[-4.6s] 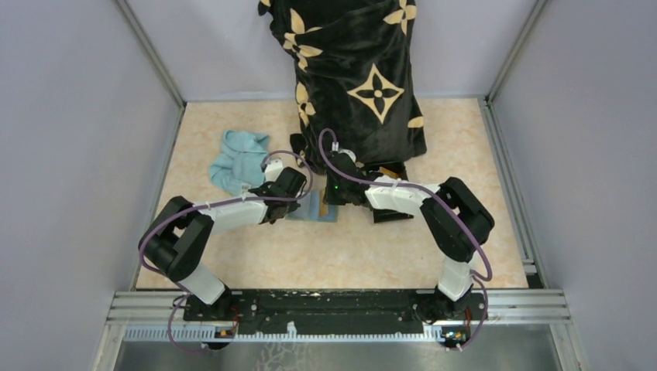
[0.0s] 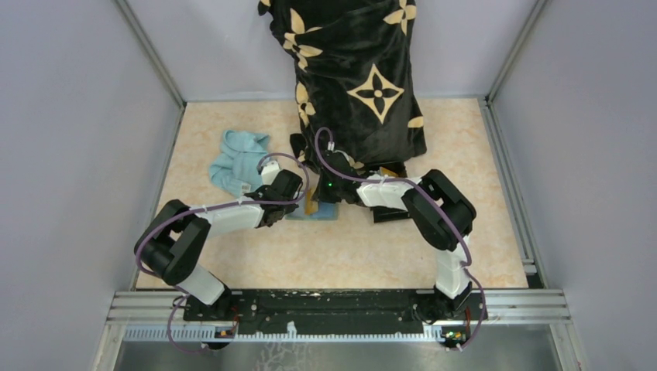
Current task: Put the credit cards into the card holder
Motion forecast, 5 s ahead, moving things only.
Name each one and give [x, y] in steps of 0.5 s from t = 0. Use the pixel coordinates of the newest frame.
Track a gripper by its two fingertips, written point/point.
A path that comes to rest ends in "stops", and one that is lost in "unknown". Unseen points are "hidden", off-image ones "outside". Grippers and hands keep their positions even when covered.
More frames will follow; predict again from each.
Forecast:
gold credit card: [312, 202] [312, 210] [311, 209] [314, 203] [310, 206] [308, 207] [306, 206] [305, 206] [300, 212] stops
robot's left gripper: [287, 205]/[289, 205] [281, 215]/[286, 213] [278, 206]/[285, 204] [291, 209]/[300, 206] [293, 209]/[304, 202] [294, 209]/[297, 206] [297, 205]/[299, 203] [298, 204]/[298, 204] [292, 209]/[292, 209] [291, 214]/[291, 214] [293, 205]/[293, 205]
robot's right gripper: [313, 199]/[313, 199] [311, 207]/[312, 207] [311, 204]/[312, 204] [314, 197]/[314, 198] [308, 201]/[309, 201] [307, 202]/[307, 202] [305, 202]/[305, 202] [305, 202]/[306, 203] [312, 201]/[319, 203] [323, 197]/[331, 197] [327, 196]/[334, 196]

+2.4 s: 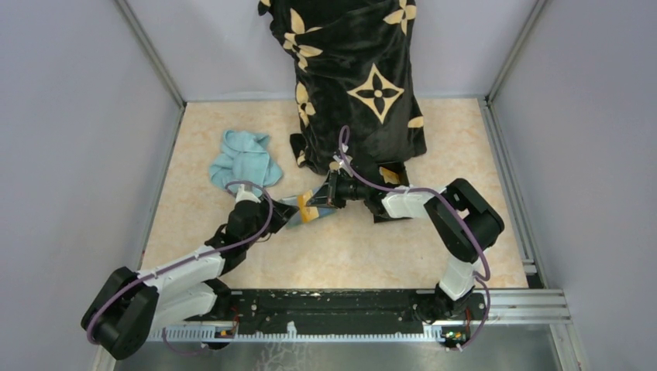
gold credit card: [308, 207] [306, 206] [306, 205] [301, 211] [297, 215] [298, 210] stops
robot's right gripper: [307, 202]/[308, 203] [305, 202]/[305, 202] [305, 201]/[305, 201] [310, 203]/[317, 205] [321, 197]/[329, 198] [326, 195]/[334, 196] stops

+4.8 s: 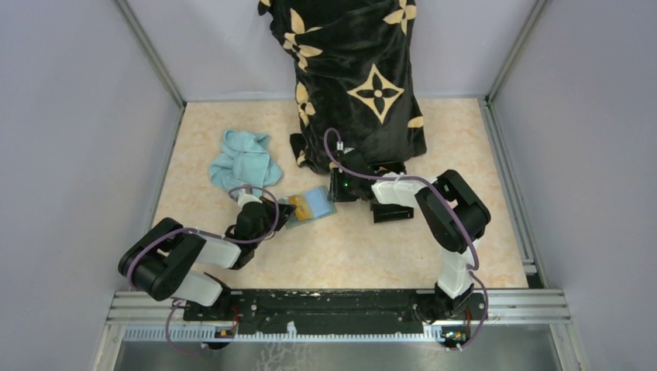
gold credit card: [300, 208] [301, 207] [303, 207] [306, 207] [312, 205] [318, 199] [316, 202] [314, 206] stops
robot's left gripper: [294, 205]/[294, 205] [296, 204]/[296, 204] [298, 205]/[298, 205] [301, 205]/[301, 205] [307, 205]/[308, 203] [313, 199]/[318, 195] [308, 203]/[317, 199] [303, 206]/[315, 201] [299, 200]/[310, 196] [300, 203]/[300, 203] [301, 208]/[301, 208]

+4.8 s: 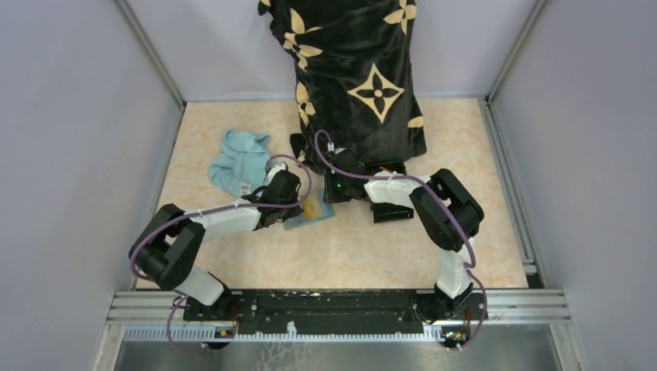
gold credit card: [312, 207] [315, 207] [319, 207] [323, 206] stops
robot's left gripper: [299, 208]/[299, 208] [305, 206]/[305, 206] [309, 205]/[309, 205] [313, 206]/[313, 206] [313, 206]/[313, 206] [315, 206]/[315, 206] [315, 206]/[315, 206] [310, 211]/[312, 210] [300, 212]/[313, 208] [291, 216]/[316, 208] [291, 215]/[316, 207]
robot's right gripper: [324, 200]/[330, 199] [325, 201]/[331, 200] [328, 201]/[334, 200] [334, 199]/[340, 198] [337, 200]/[343, 199] [334, 203]/[340, 202] [335, 203]/[341, 202] [335, 204]/[343, 202] [334, 177]/[350, 172] [371, 161]/[391, 160] [378, 173]/[396, 173]

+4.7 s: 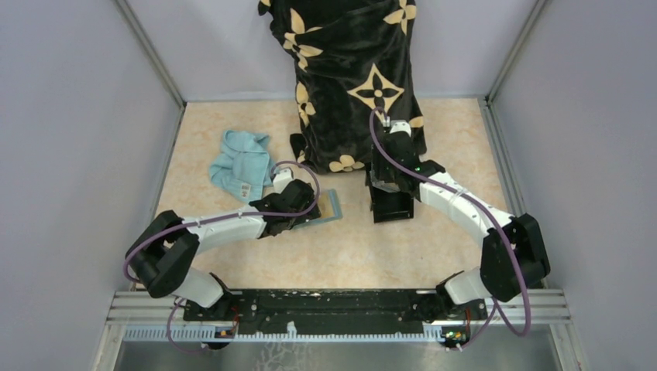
robot's right gripper: [377, 171]/[396, 170] [379, 175]/[397, 175] [377, 176]/[394, 178] [378, 175]/[391, 176] [375, 177]/[386, 178] [370, 177]/[380, 178] [369, 177]/[381, 178] [370, 177]/[382, 178] [371, 178]/[377, 178] [366, 175]/[372, 176] [370, 176]/[371, 176]

